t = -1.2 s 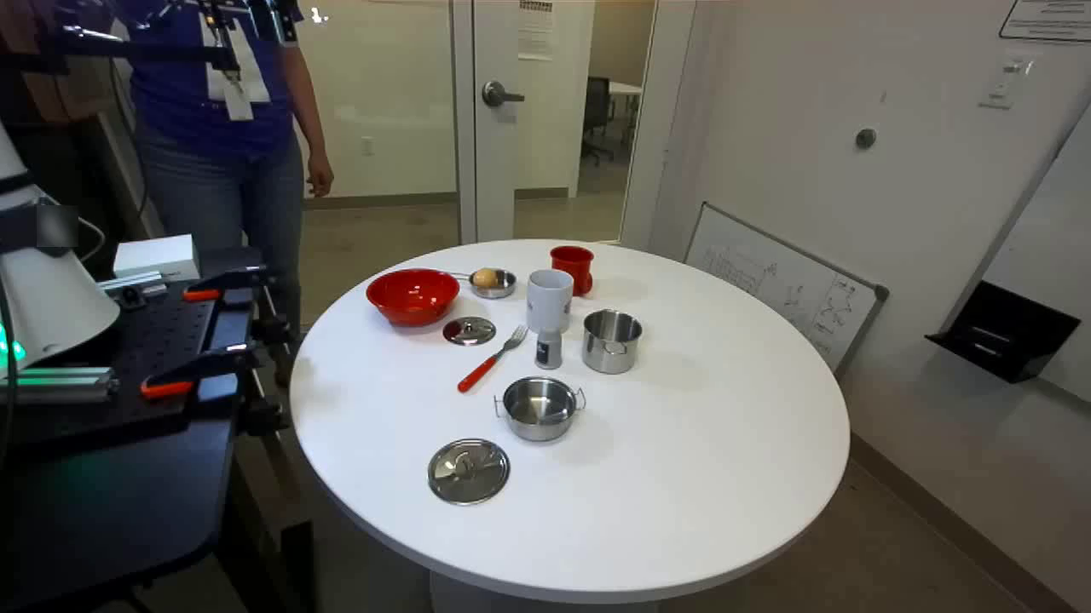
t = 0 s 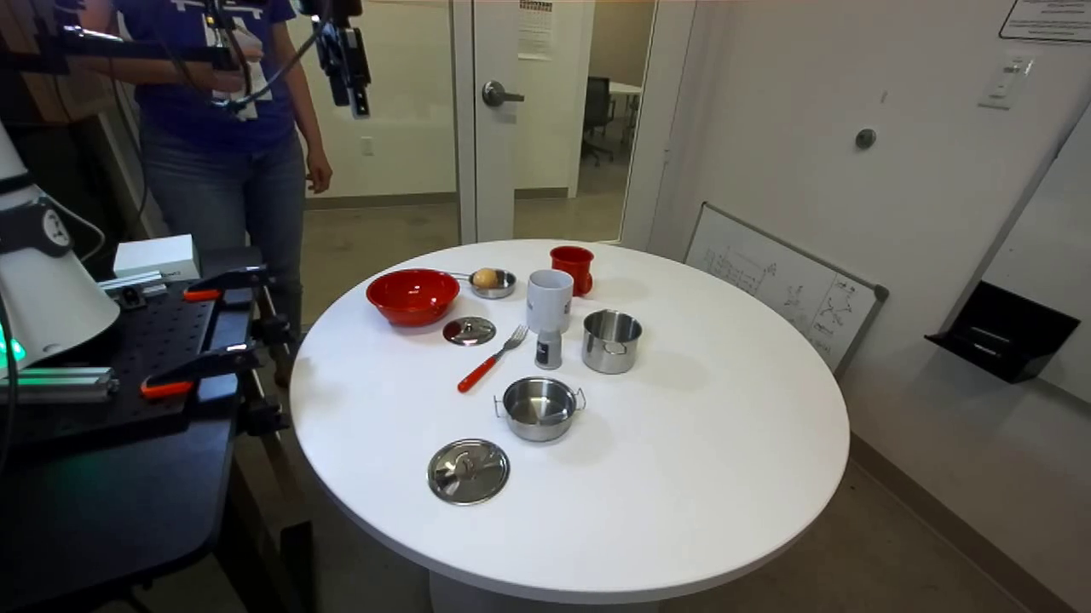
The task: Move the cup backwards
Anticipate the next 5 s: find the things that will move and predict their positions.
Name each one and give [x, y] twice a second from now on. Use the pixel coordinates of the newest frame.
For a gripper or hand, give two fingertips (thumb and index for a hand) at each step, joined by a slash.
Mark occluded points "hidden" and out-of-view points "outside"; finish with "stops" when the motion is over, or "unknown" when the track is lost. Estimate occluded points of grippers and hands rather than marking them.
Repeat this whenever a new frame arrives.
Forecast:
human hand on the left: [247, 37]/[261, 54] [236, 29]/[249, 46] [224, 21]/[236, 37] [217, 15]/[229, 30] [276, 36]/[286, 51] [180, 4]/[190, 13] [193, 17]/[201, 28] [206, 43]/[218, 58] [207, 57]/[220, 72] [204, 53]/[217, 68] [215, 51]/[226, 64]
gripper: [364, 117]/[345, 105] [425, 195]/[405, 179] [445, 209]/[424, 192] [464, 219]/[431, 204] [525, 248]/[480, 241] [551, 260]/[504, 254] [547, 262]/[501, 255] [551, 266]/[505, 260] [552, 292]/[509, 285] [550, 301]/[527, 297] [543, 299]/[539, 299]

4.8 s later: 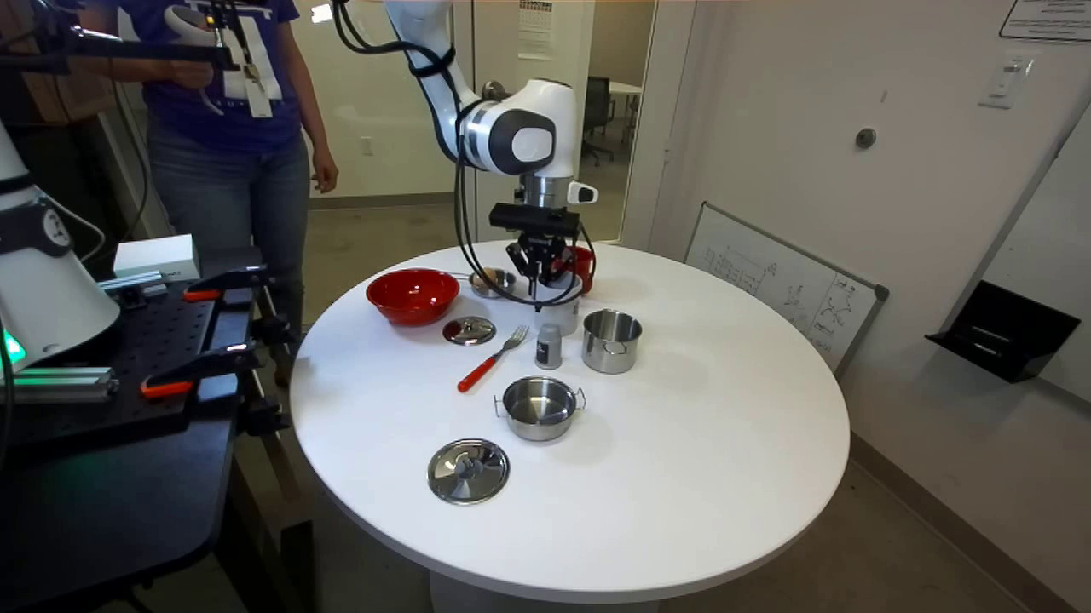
white mug: [556, 303] [569, 299] [583, 294] [592, 292] [592, 296] [604, 290] [613, 297] [614, 301] [614, 304] [624, 301] [626, 301]
human hand on the left: [203, 51]/[215, 65] [232, 52]/[244, 64] [262, 52]/[272, 63] [279, 44]/[290, 54] [270, 17]/[284, 29] [298, 22]/[308, 32] [303, 43]/[315, 52] [305, 33]/[319, 40] [298, 9]/[313, 14] [278, 2]/[292, 8] [261, 0]/[274, 5]
gripper: [543, 300]/[537, 298] [548, 298]/[543, 298] [567, 284]/[563, 284] [581, 299]/[576, 299] [579, 299]/[576, 300] [593, 293]/[589, 294] [600, 303]/[597, 304] [604, 305]/[594, 307] [617, 305]/[587, 313] [635, 289]/[599, 300] [654, 270]/[617, 283]

